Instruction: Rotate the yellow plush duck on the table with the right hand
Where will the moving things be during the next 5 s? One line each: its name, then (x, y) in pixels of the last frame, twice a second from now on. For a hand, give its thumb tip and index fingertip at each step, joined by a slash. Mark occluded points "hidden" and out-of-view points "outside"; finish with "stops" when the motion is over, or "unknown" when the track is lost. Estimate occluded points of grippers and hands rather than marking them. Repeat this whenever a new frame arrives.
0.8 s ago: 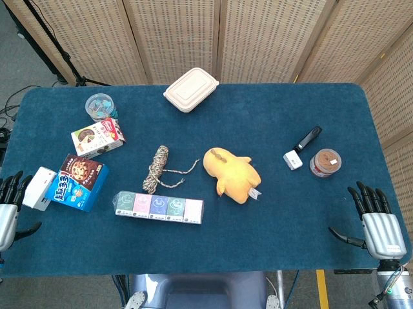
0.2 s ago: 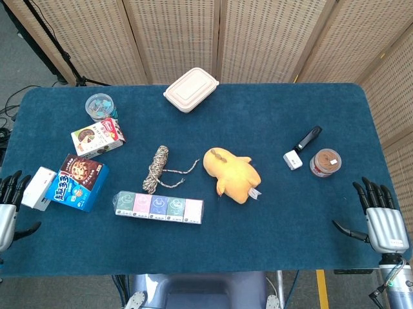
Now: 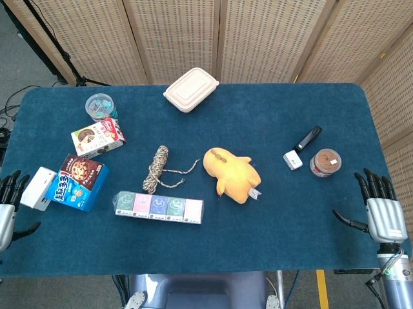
left robot hand: (40, 222)/(29, 175) (36, 218)/(21, 170) (31, 212)/(11, 164) (27, 207)/(3, 158) (27, 207)/(4, 159) (28, 209)/(6, 160) (29, 209)/(7, 160) (30, 209)/(8, 160) (31, 210)/(11, 161) (32, 211)/(13, 162) (33, 211)/(14, 162)
right robot hand: (334, 211)/(355, 173) (297, 187)/(319, 151) (262, 174)/(283, 138) (231, 177)/(249, 141) (211, 179)/(228, 142) (206, 183)/(223, 145) (215, 189)/(233, 153) (204, 188)/(219, 149) (202, 174)/(218, 140) (210, 175)/(228, 141) (222, 186)/(240, 150)

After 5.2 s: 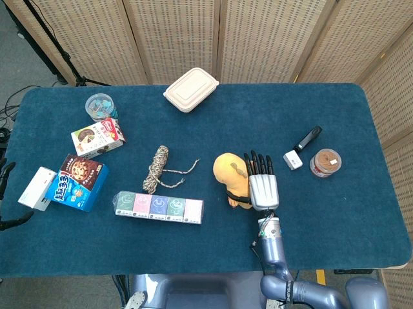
yellow plush duck: (240, 180) (231, 176) (229, 176) (232, 179) (234, 181) (229, 177) (230, 178) (238, 179) (246, 183) (240, 181) (231, 180)
right robot hand: (226, 190)/(245, 153) (221, 194)/(239, 156) (200, 188)/(214, 150) (211, 190)/(226, 153) (220, 200)/(237, 161) (221, 200)/(236, 162) (210, 192)/(224, 154) (223, 194)/(241, 157) (239, 202)/(259, 165) (241, 206)/(260, 169) (242, 193)/(260, 153)

